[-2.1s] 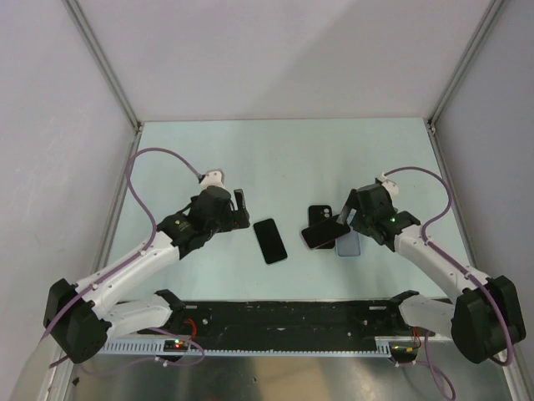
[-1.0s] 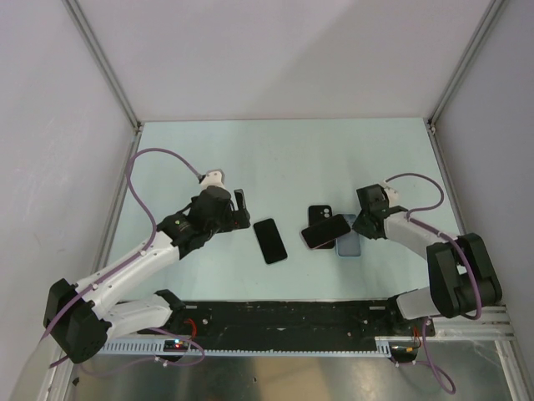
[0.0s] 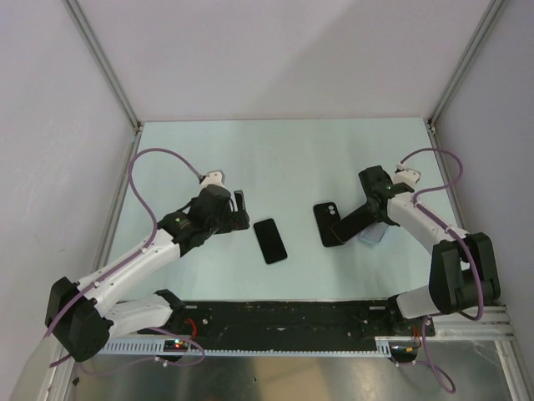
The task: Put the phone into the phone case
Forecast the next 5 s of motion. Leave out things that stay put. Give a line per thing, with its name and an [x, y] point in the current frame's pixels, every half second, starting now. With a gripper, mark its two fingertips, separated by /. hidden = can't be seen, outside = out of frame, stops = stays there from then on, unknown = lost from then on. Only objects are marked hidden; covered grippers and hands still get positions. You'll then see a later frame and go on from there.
translucent blue phone case: [379, 224] [379, 220] [379, 216] [366, 206] [300, 207] [241, 234] [232, 240] stops
robot's left gripper: [219, 221]/[247, 217] [219, 222]/[247, 218] [219, 222]/[247, 218] [218, 222]/[246, 217] [197, 218]/[224, 208] [184, 230]/[210, 217] [184, 230]/[209, 217] [185, 233]/[210, 220] [189, 237]/[214, 223] [194, 243]/[218, 229] [200, 246]/[222, 235]
robot's right gripper: [396, 219]/[396, 219] [378, 205]/[378, 205] [397, 203]/[397, 203] [399, 197]/[399, 197] [304, 200]/[304, 200] [247, 223]/[247, 223] [237, 229]/[246, 227] [256, 232]/[280, 226] [256, 241]/[281, 232] [259, 248]/[283, 238] [262, 247]/[281, 239]

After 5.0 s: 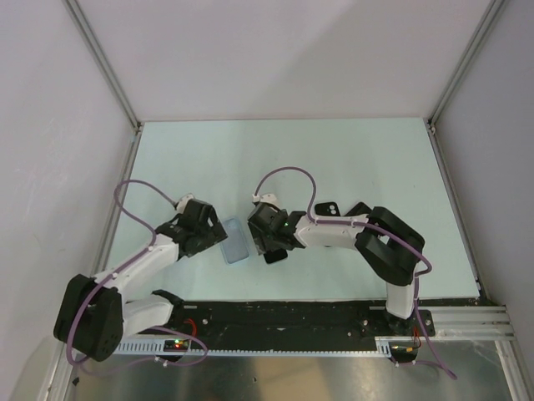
black phone: [270, 241] [275, 236] [278, 235] [279, 235] [280, 235] [280, 236] [280, 236] [281, 237] [278, 240] [275, 243] [274, 244]
translucent blue phone case: [234, 241] [233, 241] [243, 238] [253, 240] [261, 244] [268, 247] stops
robot's left gripper: [201, 247]/[223, 235] [214, 246]/[229, 240] [232, 244]/[237, 242] [246, 243]/[248, 243] [258, 245]/[259, 245] [258, 246]/[261, 246] [250, 239]/[263, 239] [236, 243]/[245, 241] [237, 245]/[243, 244] stops
robot's right gripper: [263, 246]/[282, 239] [265, 242]/[284, 236] [269, 240]/[288, 235] [273, 239]/[292, 235] [273, 240]/[292, 235] [272, 241]/[291, 236] [271, 242]/[290, 237] [272, 242]/[292, 237] [266, 245]/[287, 242] [262, 246]/[287, 243] [270, 234]/[293, 233]

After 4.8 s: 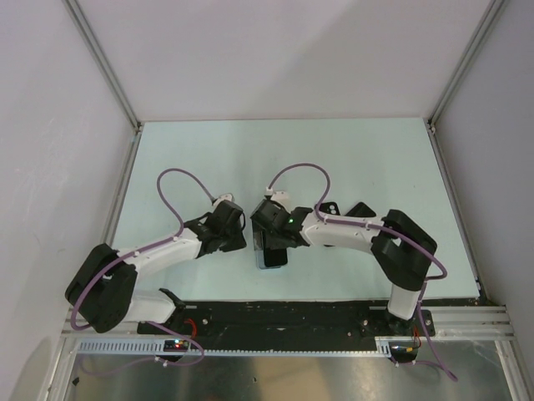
robot's left gripper: [239, 244]/[245, 243] [242, 248]/[246, 247] [252, 247]/[255, 246] [253, 247]/[256, 246] [254, 247]/[257, 246] [253, 258]/[256, 258] [258, 262]/[260, 262] stops
robot's right gripper: [261, 243]/[287, 241] [276, 231]/[292, 230] [275, 239]/[289, 238] [275, 245]/[282, 244] [274, 248]/[284, 248] [272, 252]/[289, 251] [280, 258]/[287, 258] [282, 259]/[285, 259] stops

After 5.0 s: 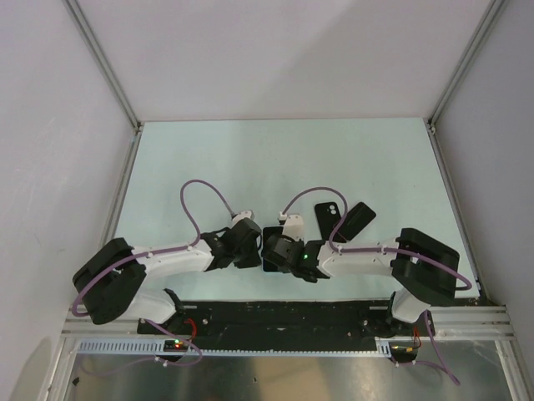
robot's left gripper: [259, 263]/[261, 262] [259, 263]/[261, 262] [263, 264]/[265, 264] [263, 264]/[265, 264] [263, 264]/[264, 264] [263, 264]/[264, 264] [262, 263]/[264, 263] [255, 250]/[260, 249] [255, 227]/[261, 225] [254, 232]/[260, 230] [255, 234]/[262, 233]
robot's right gripper: [284, 263]/[286, 263] [285, 268]/[291, 267] [295, 271]/[303, 270] [293, 264]/[301, 263] [288, 262]/[294, 262] [288, 264]/[292, 264] [289, 266]/[293, 266] [285, 261]/[296, 261] [283, 225]/[293, 225] [281, 229]/[289, 229] [282, 228]/[285, 229]

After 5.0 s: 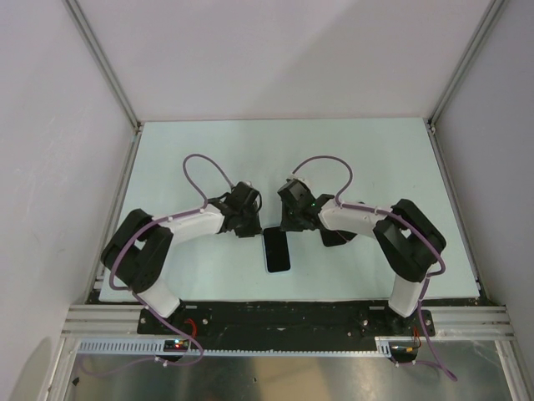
robot's left gripper: [255, 234]/[262, 233] [256, 234]/[262, 233] [256, 234]/[262, 233] [256, 233]/[262, 232] [259, 232]/[265, 230] [262, 237]/[269, 236] [263, 244]/[270, 243] [263, 243]/[270, 242] [253, 242]/[277, 240] [263, 243]/[290, 244] [267, 245]/[289, 246]
robot's right gripper: [282, 228]/[285, 229] [282, 229]/[285, 229] [282, 231]/[285, 231] [269, 232]/[269, 232] [272, 231]/[276, 231] [288, 243]/[296, 243] [283, 243]/[288, 243] [286, 245]/[287, 245] [291, 226]/[309, 228] [305, 219]/[327, 223] [309, 224]/[331, 227]

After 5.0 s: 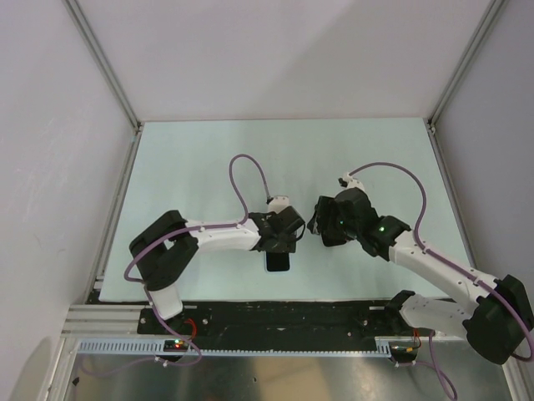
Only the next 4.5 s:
black phone: [278, 249] [268, 233] [257, 214] [249, 200] stops
translucent blue phone case: [277, 250] [268, 234] [257, 215] [249, 201] stops
dark phone with purple edge: [355, 221] [355, 221] [355, 221] [355, 221] [355, 221] [355, 221] [355, 221] [353, 221] [347, 220] [332, 227]
black phone case: [330, 224] [330, 224] [330, 224] [330, 224] [330, 224] [330, 224] [330, 224] [330, 224] [328, 225] [315, 233]
robot's left gripper: [267, 245]/[289, 246] [256, 227]/[277, 229] [240, 198]/[260, 199] [238, 196]/[260, 198] [238, 176]/[262, 175] [300, 207]/[314, 206] [309, 214]/[321, 214] [313, 216]/[318, 217] [315, 217]/[315, 217] [305, 223]/[305, 223]
robot's right gripper: [309, 225]/[331, 228] [311, 224]/[333, 227] [317, 223]/[339, 227] [323, 223]/[344, 228] [336, 220]/[357, 229] [360, 218]/[377, 233] [361, 214]/[376, 230] [356, 214]/[370, 230] [348, 205]/[361, 219] [329, 213]/[344, 223]

